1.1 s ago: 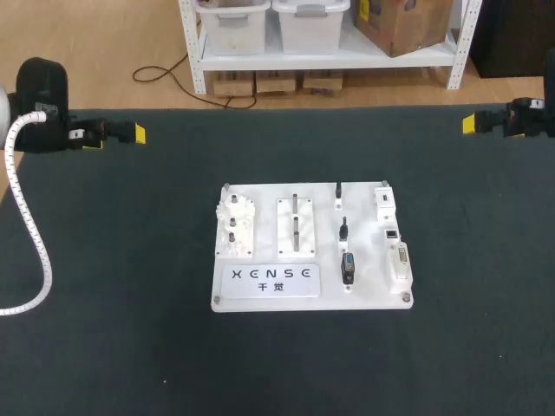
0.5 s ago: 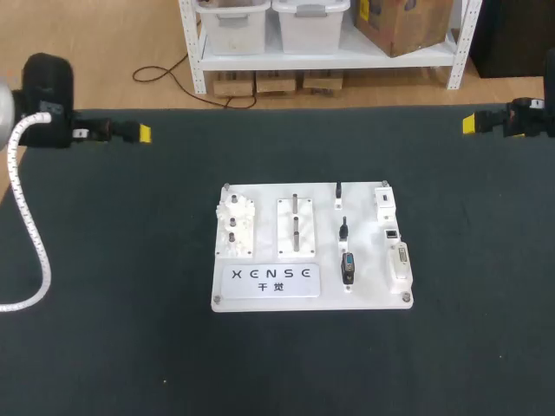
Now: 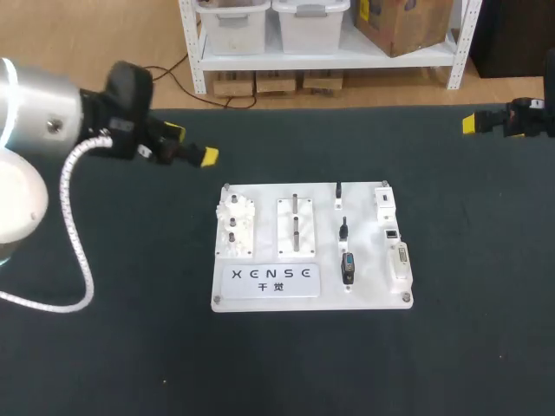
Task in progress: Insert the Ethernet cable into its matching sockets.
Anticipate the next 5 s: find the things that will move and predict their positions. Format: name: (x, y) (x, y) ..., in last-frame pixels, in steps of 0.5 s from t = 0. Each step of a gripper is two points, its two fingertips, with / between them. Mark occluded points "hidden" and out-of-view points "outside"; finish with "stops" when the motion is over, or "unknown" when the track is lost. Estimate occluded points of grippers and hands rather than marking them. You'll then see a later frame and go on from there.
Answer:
robot's left gripper: (182, 136)/(213, 157) (235, 165)/(244, 205) (248, 183)/(251, 229) (256, 193)/(260, 237) (260, 191)/(265, 235) stops
robot's right gripper: (467, 128)/(504, 131) (467, 128)/(504, 131) (467, 128)/(504, 131) (467, 128)/(504, 131) (461, 134)/(498, 135) (373, 156)/(416, 161) (337, 194)/(386, 194) (324, 224)/(375, 219) (327, 231)/(367, 226) (334, 233)/(355, 230) (342, 230)/(349, 229)

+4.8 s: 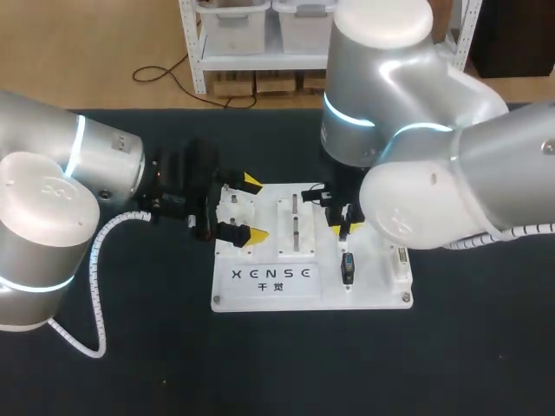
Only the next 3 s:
black Ethernet cable plug: (344, 231) (357, 214) (380, 218) (395, 221) stops
robot's right gripper: (340, 231)/(348, 230) (354, 215)/(362, 214) (383, 217)/(391, 216) (391, 222)/(399, 221) stops

